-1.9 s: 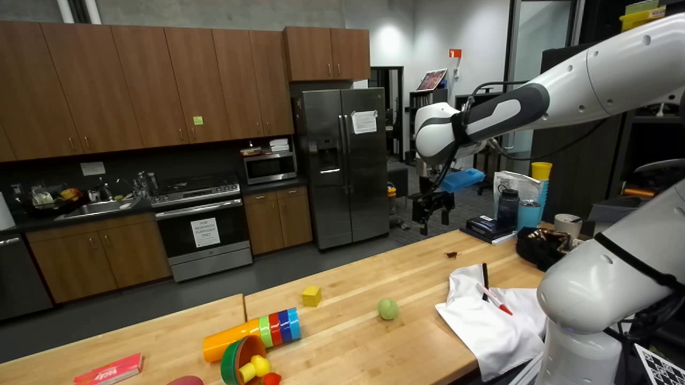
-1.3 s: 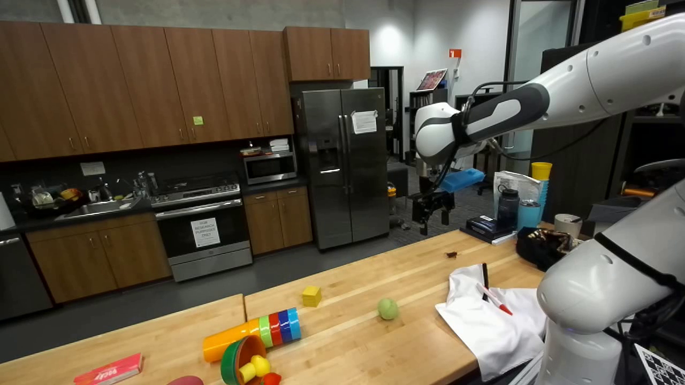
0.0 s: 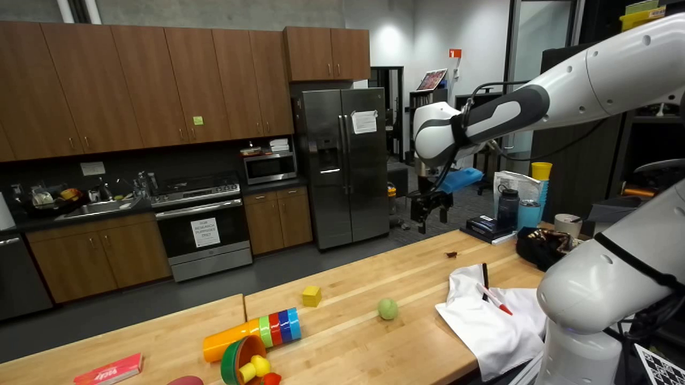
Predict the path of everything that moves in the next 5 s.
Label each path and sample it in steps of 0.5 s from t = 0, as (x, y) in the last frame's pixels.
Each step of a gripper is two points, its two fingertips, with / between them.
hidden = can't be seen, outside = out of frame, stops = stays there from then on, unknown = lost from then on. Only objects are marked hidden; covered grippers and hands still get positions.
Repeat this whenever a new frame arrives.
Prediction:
gripper: (442, 224)/(423, 234) (442, 224)/(422, 234) (442, 225)/(423, 235) (442, 225)/(423, 236) (442, 225)/(423, 236) (442, 225)/(423, 236) (442, 227)/(423, 237) (430, 242)/(411, 251) (417, 258)/(399, 270) (406, 264)/(388, 276) (398, 273)/(381, 284)

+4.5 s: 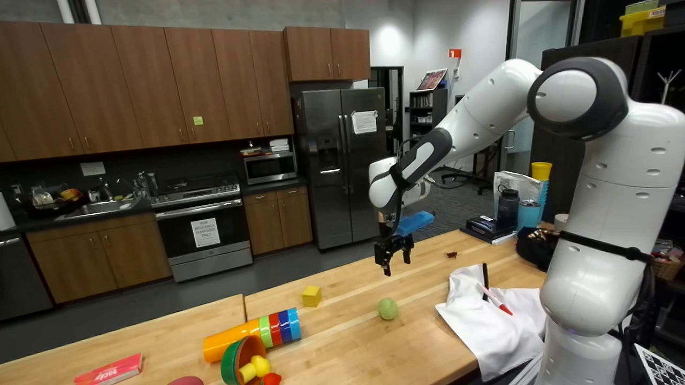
green tennis ball: (387, 309) (387, 309) (387, 309) (387, 309) (387, 309) (387, 309) (387, 309) (387, 309) (387, 309) (392, 303) (401, 290)
gripper: (407, 264)/(389, 276) (399, 272)/(381, 283) (398, 287)/(379, 299) (400, 296)/(381, 308) (400, 301)/(382, 314) (398, 297)/(380, 310) (397, 299)/(377, 311) (397, 304)/(377, 315) (398, 307)/(380, 318) (399, 308)/(385, 317) (410, 293)/(396, 303)

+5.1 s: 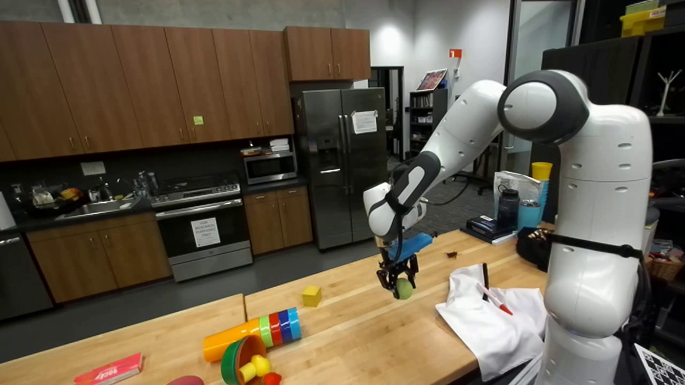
green tennis ball: (402, 289) (431, 265) (459, 262) (475, 267) (479, 275) (479, 285) (483, 296) (480, 292) stops
gripper: (412, 289)/(398, 298) (440, 264)/(424, 272) (472, 262)/(456, 268) (486, 269)/(470, 274) (486, 274)/(471, 279) (488, 286)/(472, 291) (495, 297)/(477, 303) (495, 294)/(475, 302) (493, 275)/(473, 286) (489, 276)/(469, 286) (488, 271)/(467, 279)

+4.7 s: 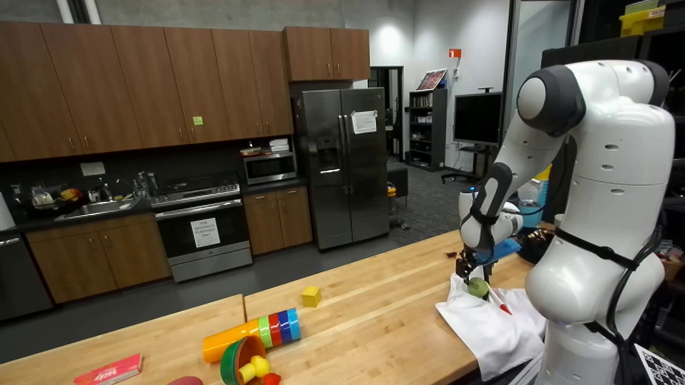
green tennis ball: (477, 288) (477, 288) (477, 288) (473, 286) (467, 284) (460, 285) (450, 295) (432, 303) (405, 312) (378, 321) (356, 328)
clear plastic cup: (477, 286) (477, 286) (477, 286) (474, 284) (467, 282) (460, 283) (450, 292) (432, 300) (405, 309) (378, 318) (356, 326)
gripper: (488, 274)/(468, 283) (487, 273)/(467, 281) (485, 282)/(467, 289) (479, 283)/(465, 289) (470, 280)/(457, 288) (465, 281)/(452, 289) (453, 291)/(442, 301) (433, 298)/(424, 311) (400, 310)/(392, 323) (371, 319)/(364, 333) (357, 324)/(351, 340)

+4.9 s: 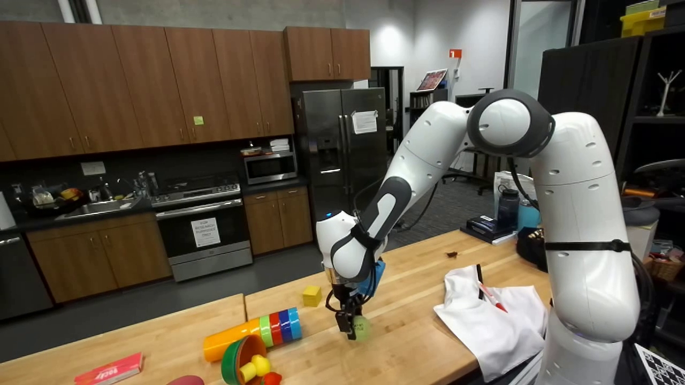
green tennis ball: (359, 327) (350, 330) (346, 332) (351, 335) stops
gripper: (359, 322)/(353, 338) (351, 327)/(346, 344) (345, 325)/(337, 341) (353, 326)/(343, 343) (355, 324)/(343, 344) (352, 315)/(342, 337) (339, 311)/(331, 336) (325, 337)/(320, 364) (330, 352)/(328, 365) (333, 348)/(333, 349) (336, 344)/(336, 344)

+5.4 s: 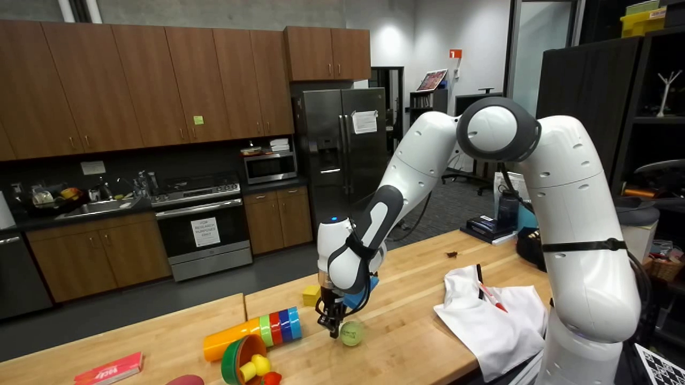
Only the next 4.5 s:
gripper: (334, 336)/(334, 336) (342, 330)/(342, 330) (343, 320)/(343, 320) (320, 336)/(320, 337) (315, 358)/(315, 358) (319, 363)/(319, 364) (322, 364)/(322, 364) (323, 360)/(323, 360) (324, 359)/(324, 359) (355, 325)/(355, 325)

